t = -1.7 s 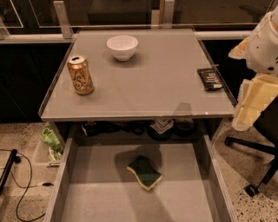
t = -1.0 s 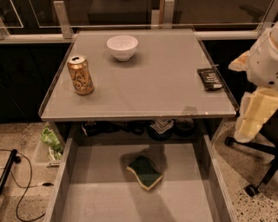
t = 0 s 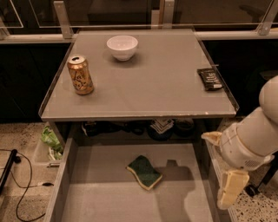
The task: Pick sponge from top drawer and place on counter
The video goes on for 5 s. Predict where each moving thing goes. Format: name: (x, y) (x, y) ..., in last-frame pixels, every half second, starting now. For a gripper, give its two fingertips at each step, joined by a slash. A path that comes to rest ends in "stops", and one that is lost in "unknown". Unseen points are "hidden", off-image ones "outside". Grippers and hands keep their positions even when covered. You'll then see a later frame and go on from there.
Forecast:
white robot gripper with yellow fingers: (202, 136)/(222, 207) (202, 136)/(222, 207) (193, 140)/(204, 206) (182, 143)/(183, 204) (175, 144)/(171, 200) (173, 147)/(163, 200) (172, 150)/(155, 198) (169, 152)/(147, 197) (159, 154)/(137, 200) (153, 157)/(134, 197) (150, 158)/(134, 191)

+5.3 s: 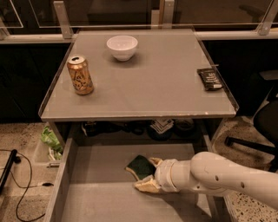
green and yellow sponge: (143, 171) (143, 170) (149, 164) (158, 155) (168, 147) (180, 135) (191, 124) (191, 119) (183, 110) (158, 78) (136, 58)
white robot gripper with yellow fingers: (149, 159)/(135, 186) (149, 159)/(135, 183) (155, 154)/(143, 176) (163, 145)/(155, 168) (172, 136)/(166, 159) (183, 122)/(177, 149) (193, 109)/(189, 140) (192, 102)/(190, 137) (183, 92)/(182, 128) (157, 61)/(161, 96) (134, 40)/(140, 74)

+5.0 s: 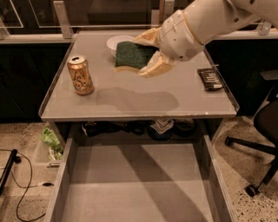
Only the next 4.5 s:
green and yellow sponge: (136, 58) (148, 57) (157, 58) (159, 63) (154, 69) (149, 73) (146, 74) (147, 77) (148, 80) (148, 82)
white robot gripper with yellow fingers: (134, 40)/(140, 74) (148, 42)/(151, 71) (157, 44)/(159, 73) (159, 50)/(160, 77) (153, 56)/(155, 82) (149, 60)/(150, 85) (146, 62)/(147, 85) (148, 65)/(148, 88) (148, 68)/(149, 91) (149, 70)/(149, 93)

